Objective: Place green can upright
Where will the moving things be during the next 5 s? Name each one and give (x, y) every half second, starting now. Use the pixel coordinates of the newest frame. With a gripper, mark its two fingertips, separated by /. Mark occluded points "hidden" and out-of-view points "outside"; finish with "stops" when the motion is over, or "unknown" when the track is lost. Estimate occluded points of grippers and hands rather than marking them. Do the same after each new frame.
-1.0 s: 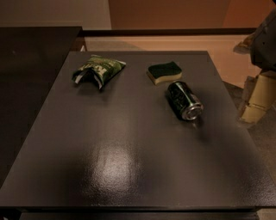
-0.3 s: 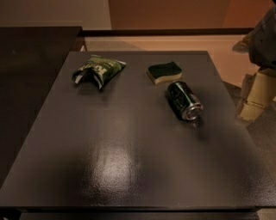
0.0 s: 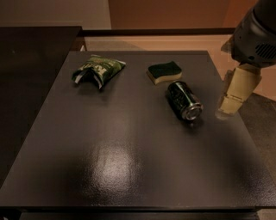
green can: (185, 101) (185, 101) (185, 101) (185, 101) (185, 101) (185, 101) (185, 101) (185, 96) (185, 92) (182, 86) (177, 84)
robot gripper: (222, 116)/(223, 49) (192, 104)/(205, 53) (174, 98)/(203, 62) (162, 97)/(211, 71) (152, 97)/(213, 84) (154, 99)/(210, 93) (166, 105)/(200, 98) (168, 99)/(198, 93) (170, 93)/(196, 88) (168, 91)/(187, 82) (161, 88)/(178, 78)

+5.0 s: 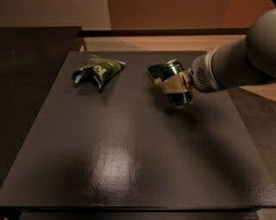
green can: (177, 84) (173, 71) (175, 61) (176, 67) (165, 71) (164, 77) (163, 83) (165, 87) (167, 90) (168, 91) (169, 92)
robot gripper: (161, 88)/(178, 78) (159, 74)/(173, 66) (162, 63)/(177, 59) (165, 72)/(180, 62) (155, 82)/(171, 63) (154, 89)/(171, 68) (154, 96)/(170, 73) (155, 98)/(173, 77) (157, 101)/(176, 81) (158, 101)/(176, 83) (159, 101)/(177, 86)

